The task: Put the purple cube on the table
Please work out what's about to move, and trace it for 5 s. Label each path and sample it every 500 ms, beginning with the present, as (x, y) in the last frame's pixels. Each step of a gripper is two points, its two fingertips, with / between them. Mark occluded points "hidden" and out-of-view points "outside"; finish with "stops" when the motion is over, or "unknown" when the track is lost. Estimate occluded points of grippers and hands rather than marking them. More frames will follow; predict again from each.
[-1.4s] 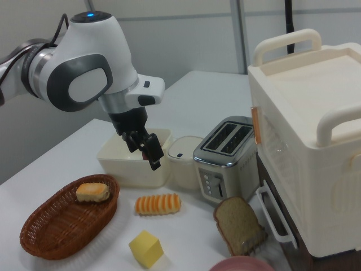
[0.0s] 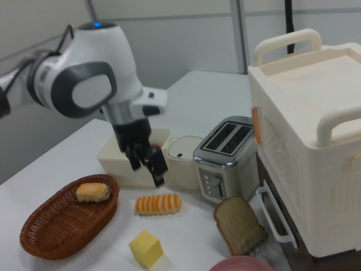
gripper: (161, 186)/(140, 171) (182, 231)/(164, 209) (221, 270)/(203, 241) outside/(220, 254) outside/(227, 263) outside outside outside outside (220, 261)/(208, 248) (194, 247)/(184, 236)

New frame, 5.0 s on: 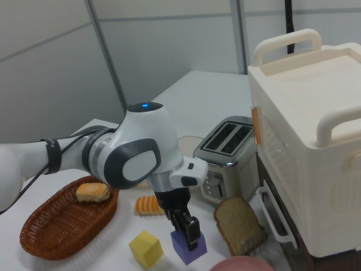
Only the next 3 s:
purple cube: (189, 245) (186, 246) (183, 248) stops
gripper: (194, 247)/(184, 237) (187, 242)/(176, 234) (189, 248)/(177, 241) (194, 246)/(174, 233) (187, 206)/(167, 195) (147, 171)/(128, 158) (150, 169)/(128, 157)

